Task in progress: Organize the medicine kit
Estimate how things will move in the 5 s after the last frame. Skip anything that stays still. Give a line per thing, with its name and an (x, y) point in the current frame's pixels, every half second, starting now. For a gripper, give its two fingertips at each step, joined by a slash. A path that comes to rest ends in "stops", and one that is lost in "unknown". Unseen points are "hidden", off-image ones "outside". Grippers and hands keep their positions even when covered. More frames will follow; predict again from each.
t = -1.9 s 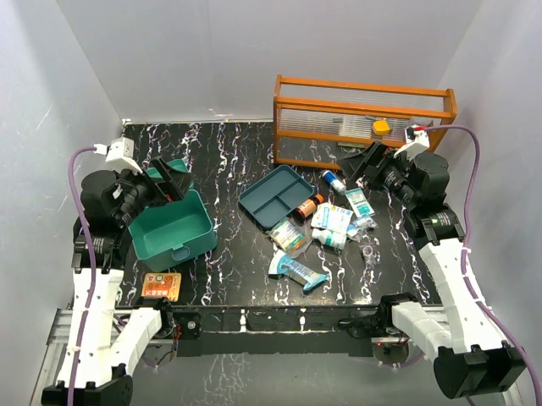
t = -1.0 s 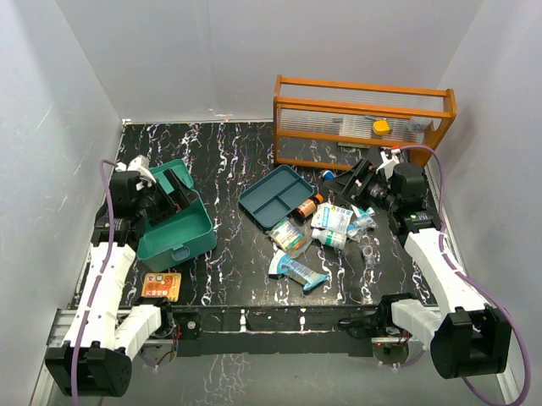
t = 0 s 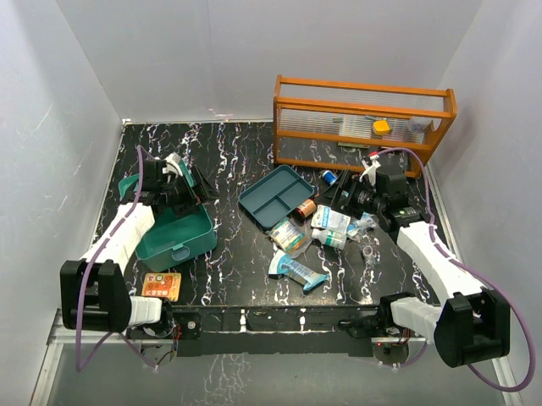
green medicine box with hinged lid: (169, 217) (181, 214) (200, 209) (203, 208) stops
brown bottle with orange cap: (308, 207) (308, 207) (308, 207) (307, 209) (308, 208) (309, 209) (310, 198) (291, 184) (237, 196) (205, 219) (199, 227)
robot's left gripper: (198, 209)/(219, 196) (216, 205)/(237, 194) (233, 199)/(251, 187) (227, 206)/(248, 195) (216, 199)/(239, 189) (204, 193)/(229, 183) (192, 194)/(220, 181) (155, 207)/(180, 187) (163, 231)/(172, 223) (174, 228)/(180, 225) (169, 229)/(175, 226)
robot's right gripper: (315, 199)/(332, 206) (314, 200)/(331, 207) (310, 202)/(328, 210) (303, 206)/(314, 215) (306, 202)/(315, 210) (304, 203)/(315, 212) (307, 196)/(316, 203) (290, 182)/(300, 187) (229, 201)/(240, 201) (203, 226)/(215, 224) (198, 236)/(209, 233)

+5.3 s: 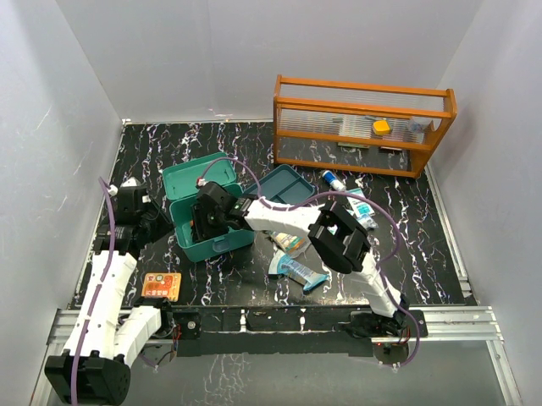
robot's left gripper: (166, 228)/(172, 224) (173, 233)/(179, 229) (169, 230)/(174, 226) (162, 226)/(172, 218) (159, 225)/(177, 210) (167, 220)/(190, 203) (171, 207)/(193, 195) (181, 199)/(201, 188) (180, 193)/(200, 185) (183, 197)/(203, 189) (176, 202)/(198, 191)
robot's right gripper: (195, 239)/(206, 237) (194, 240)/(205, 238) (192, 243)/(204, 240) (194, 231)/(211, 228) (226, 204)/(247, 200) (287, 195)/(316, 195) (320, 222)/(346, 224) (318, 235)/(342, 232) (317, 241)/(338, 240) (313, 242)/(331, 242) (314, 240)/(329, 241)

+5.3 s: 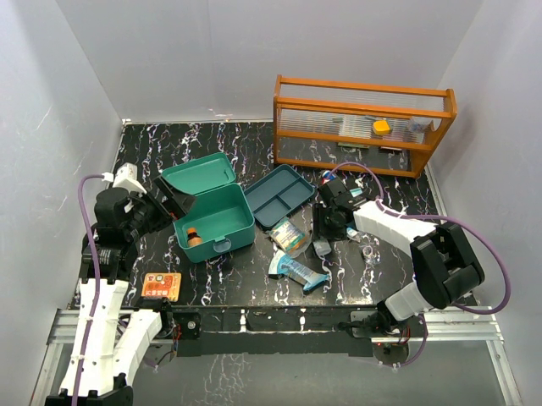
white bottle with green label: (320, 240) (278, 224) (236, 209) (212, 209) (213, 221) (210, 227) hidden hidden (206, 233) stops
robot's left gripper: (171, 210)/(194, 196) (164, 220)/(188, 203) (164, 229)/(183, 213) (160, 233)/(179, 217) (150, 239)/(170, 218) (148, 241)/(169, 220) (144, 241)/(167, 219) (143, 241)/(166, 219) (139, 233)/(162, 209) (158, 203)/(184, 190) (176, 194)/(200, 186)
robot's right gripper: (314, 239)/(327, 240) (308, 219)/(321, 222) (240, 196)/(252, 197) (206, 208)/(219, 207) (208, 226)/(221, 224) (205, 238)/(218, 236) (201, 239)/(214, 238) (200, 241)/(215, 238) (191, 226)/(213, 221) (252, 213)/(276, 210) (299, 266)/(310, 264)

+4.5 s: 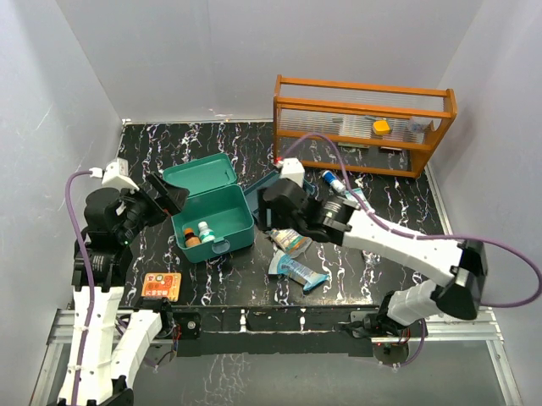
long blue and clear packet: (297, 271) (297, 271) (297, 271) (297, 272) (295, 271) (293, 267) (277, 248) (257, 229) (248, 224) (244, 225) (242, 223)
robot's left gripper: (161, 201)/(187, 189) (176, 194)/(199, 186) (174, 195)/(197, 186) (172, 197)/(195, 187) (171, 200)/(195, 189) (177, 200)/(201, 192) (201, 204)/(216, 194) (226, 211)/(243, 203) (234, 210)/(250, 204) (233, 215)/(247, 210) (238, 214)/(241, 213)
robot's right gripper: (258, 217)/(283, 214) (299, 267)/(310, 266) (296, 268)/(303, 267) (292, 276)/(303, 273) (291, 277)/(304, 273) (294, 272)/(300, 270) (278, 250)/(282, 250) (250, 223)/(253, 223) (248, 226)/(251, 226) (244, 225)/(247, 225) (242, 226)/(255, 225)

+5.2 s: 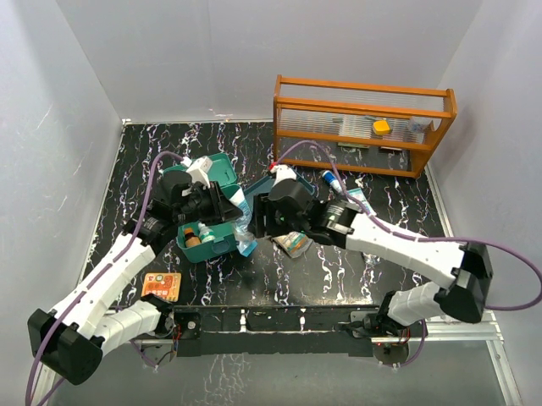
long blue and clear packet: (242, 222) (253, 224) (254, 223) (252, 221) (249, 217) (225, 204) (221, 206) (230, 208) (230, 210) (229, 211) (226, 212)
robot's left gripper: (239, 213)/(242, 212) (253, 212)/(255, 213) (257, 211)/(259, 214) (252, 212)/(259, 215) (249, 209)/(252, 209) (213, 192)/(217, 190) (218, 203)/(222, 201) (229, 205)/(232, 203) (231, 212)/(234, 209) (221, 212)/(232, 205) (210, 215)/(224, 210)
robot's right gripper: (249, 227)/(266, 224) (256, 229)/(273, 217) (251, 237)/(253, 232) (247, 232)/(249, 229) (246, 231)/(255, 223) (268, 209)/(284, 205) (269, 209)/(286, 205) (268, 210)/(285, 208) (266, 208)/(282, 208) (265, 206)/(281, 207) (268, 201)/(285, 201)

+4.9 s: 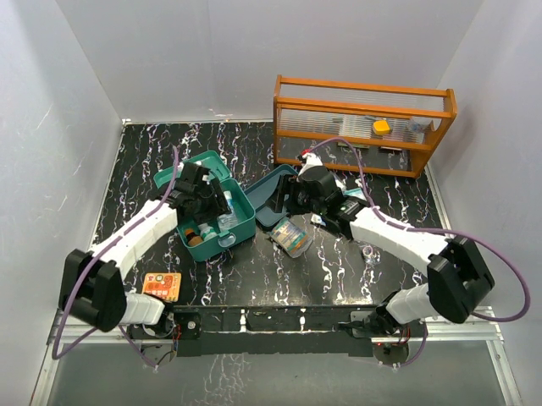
robot's left gripper: (212, 218)/(228, 211) (214, 215)/(224, 213) (207, 207)/(225, 205) (213, 208)/(219, 207) (220, 217)/(226, 216) (217, 212)/(223, 211) (223, 230)/(226, 230) (230, 226)/(235, 226) (227, 217)/(232, 217) (232, 220)/(235, 220) (222, 218)/(232, 218)
robot's right gripper: (267, 202)/(284, 202) (280, 199)/(294, 200) (283, 192)/(298, 192) (287, 194)/(302, 194) (289, 197)/(304, 196) (289, 197)/(304, 197) (286, 197)/(301, 195) (271, 201)/(287, 198) (258, 208)/(274, 202) (256, 207)/(272, 202) (267, 191)/(284, 188)

